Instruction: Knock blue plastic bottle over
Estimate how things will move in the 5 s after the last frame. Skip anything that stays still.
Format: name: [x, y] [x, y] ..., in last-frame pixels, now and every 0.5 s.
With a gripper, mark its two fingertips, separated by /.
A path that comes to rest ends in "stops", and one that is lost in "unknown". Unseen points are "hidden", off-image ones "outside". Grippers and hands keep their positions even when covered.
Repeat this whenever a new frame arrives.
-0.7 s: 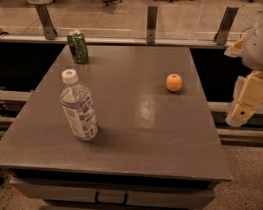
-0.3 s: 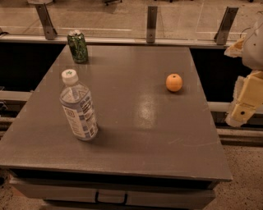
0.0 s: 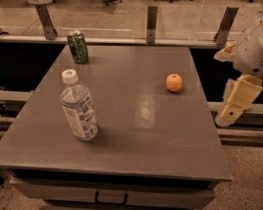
clear plastic bottle with blue and white label: [79, 107] [79, 107] [79, 107] [79, 107] [79, 107] [79, 107] [79, 107] [82, 102] [89, 89] [104, 70] [107, 76]
robot gripper: [220, 122]/[215, 57] [174, 122]/[170, 63] [151, 124]/[149, 66] [140, 128]/[142, 69] [130, 132]/[134, 71] [101, 129]/[112, 72] [78, 126]/[94, 76] [68, 117]/[85, 79] [78, 98]/[92, 76] [95, 78]/[105, 57] [99, 84]/[104, 65]

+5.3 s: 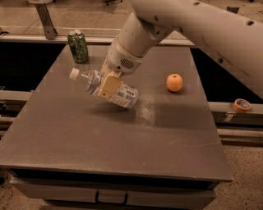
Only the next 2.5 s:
clear plastic bottle with blue and white label: [106, 89] [105, 94] [105, 98] [105, 102] stops
robot gripper: [100, 97]/[101, 80] [103, 106]/[102, 82] [106, 115]/[102, 85] [113, 118]/[110, 81] [130, 110]/[132, 64] [147, 102]/[154, 47]

